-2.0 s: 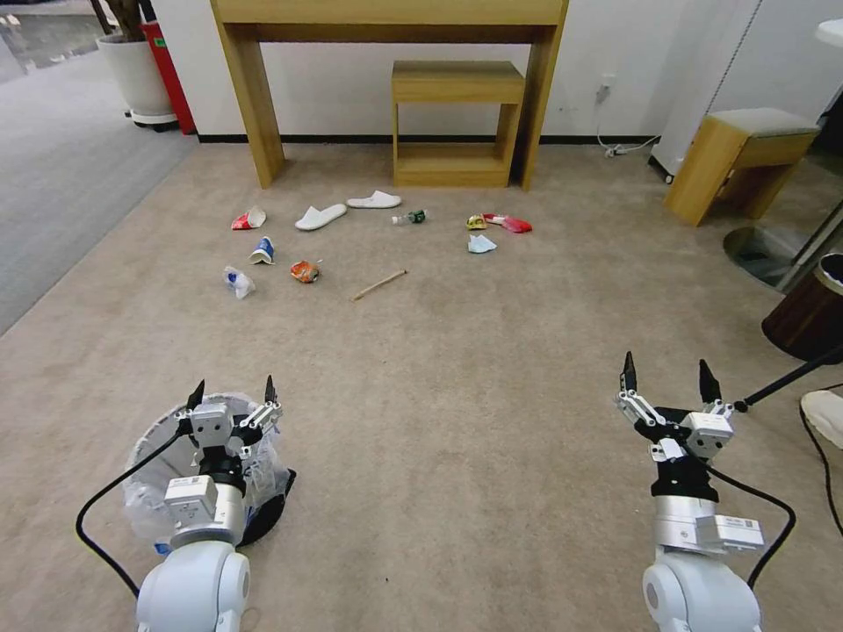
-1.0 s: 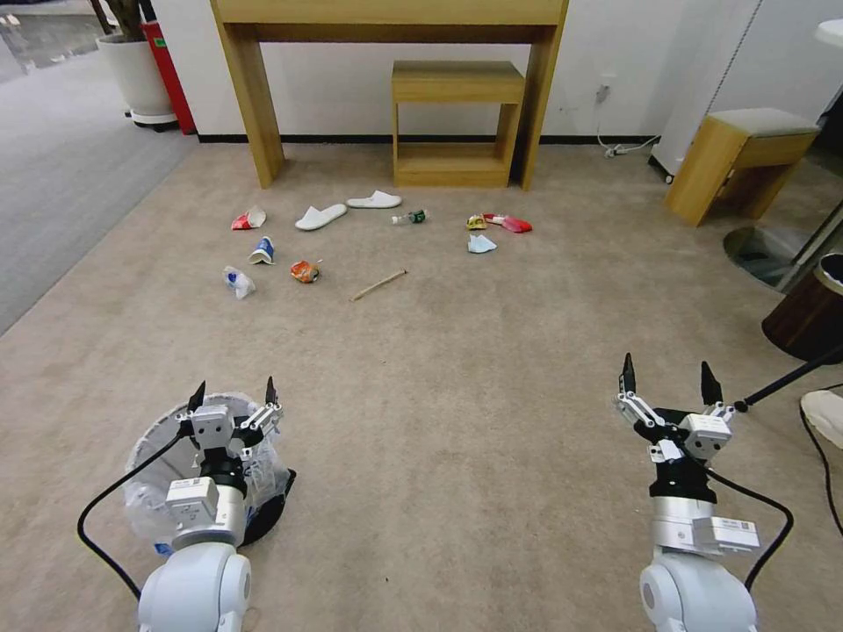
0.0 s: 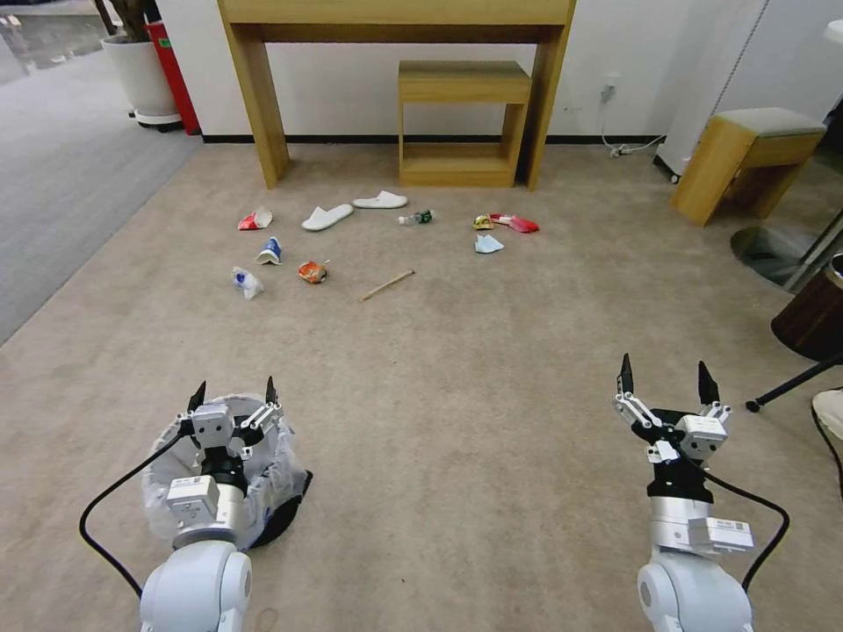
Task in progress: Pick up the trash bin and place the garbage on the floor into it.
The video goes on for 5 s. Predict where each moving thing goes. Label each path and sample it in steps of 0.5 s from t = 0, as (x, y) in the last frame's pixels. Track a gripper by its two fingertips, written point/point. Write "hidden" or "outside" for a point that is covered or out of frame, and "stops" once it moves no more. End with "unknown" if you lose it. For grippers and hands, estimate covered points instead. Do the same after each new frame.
trash bin with white liner: (224, 473) (259, 476) (295, 477) (308, 477) (308, 477) (307, 490) (303, 500) (300, 508) stops
robot's left gripper: (206, 389)/(273, 382) (205, 389)/(272, 383) (204, 389)/(272, 383) (204, 390)/(271, 383) (204, 390)/(271, 383) (202, 390)/(270, 383) (201, 390)/(269, 384) (186, 410)/(254, 396) (177, 456)/(247, 442) (190, 486)/(257, 471) (206, 497)/(268, 481)

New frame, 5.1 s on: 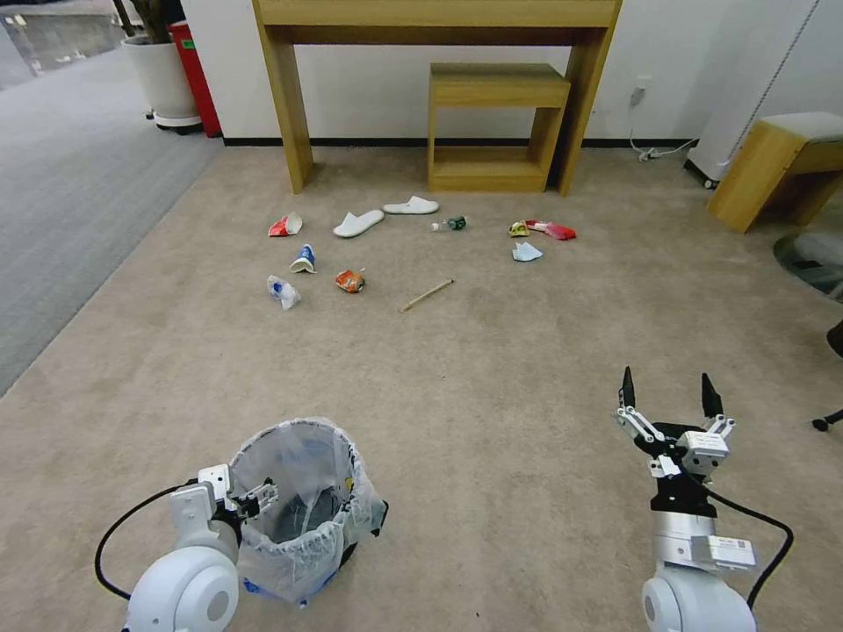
trash bin with white liner: (300, 508) (300, 508) (300, 509) (299, 511) (300, 510) (300, 510) (300, 510) (290, 515) (280, 520) (285, 520) (289, 522)
robot's left gripper: (208, 497)/(270, 481) (205, 502)/(266, 486) (210, 507)/(269, 491) (209, 508)/(267, 493) (197, 505)/(257, 488) (191, 508)/(252, 490) (185, 513)/(247, 494) (185, 519)/(245, 498) (203, 522)/(244, 508) (215, 518)/(242, 509) (221, 518)/(241, 511)
robot's right gripper: (705, 378)/(628, 371) (694, 379)/(619, 373) (692, 382)/(617, 376) (689, 383)/(614, 378) (686, 381)/(611, 376) (685, 383)/(610, 379) stops

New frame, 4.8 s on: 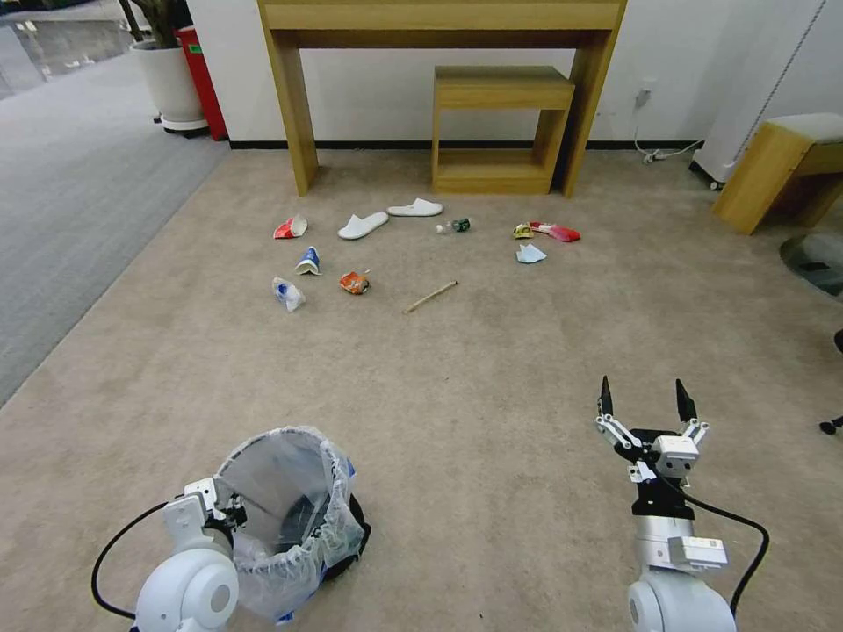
trash bin with white liner: (288, 521) (290, 522) (295, 517) (301, 507) (303, 499) (300, 495) (298, 492) (298, 483) (298, 469) (293, 457) (288, 451)
robot's left gripper: (221, 517)/(240, 511) (224, 516)/(243, 510) (231, 505)/(243, 501) (235, 497)/(239, 496) (237, 494)/(240, 494) (236, 483)/(238, 483) (234, 474)/(234, 474) (235, 460)/(236, 459) (240, 450)/(240, 450) (231, 440)/(232, 440) (220, 434)/(221, 434)
robot's right gripper: (679, 384)/(605, 381) (679, 386)/(606, 382) (680, 384)/(606, 380) (679, 385)/(606, 382) (678, 386)/(607, 383) (679, 385)/(608, 383) (677, 384)/(607, 383) (678, 388)/(608, 386) (681, 391)/(611, 389) (694, 390)/(623, 385) (702, 387)/(629, 382)

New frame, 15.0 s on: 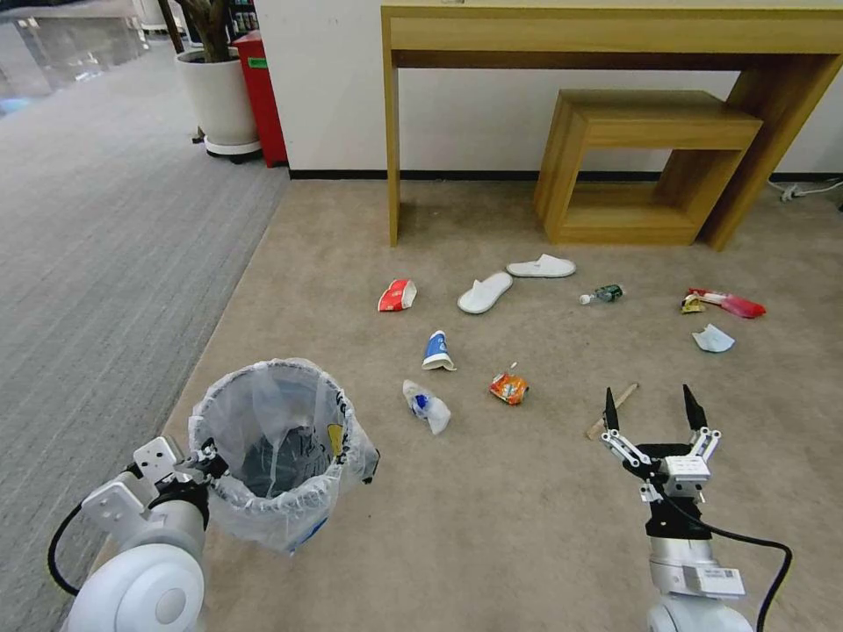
trash bin with white liner: (279, 452) (278, 452) (277, 453) (277, 453) (279, 456) (281, 461) (282, 464) (284, 468) (283, 471) stops
robot's left gripper: (212, 443)/(212, 443) (207, 443)/(208, 443) (207, 444)/(207, 443) (209, 445)/(209, 445) (211, 449)/(212, 448) (214, 453)/(214, 452) (213, 453)/(213, 453) (215, 456)/(216, 456) (213, 463)/(213, 463) stops
robot's right gripper: (686, 390)/(609, 393) (686, 389)/(610, 393) (684, 389)/(608, 392) (683, 389)/(608, 392) (649, 397)/(582, 408) (615, 404)/(556, 427) (609, 414)/(553, 445) (584, 442)/(539, 490) (577, 448)/(535, 494) (579, 454)/(538, 492) (575, 465)/(538, 503)

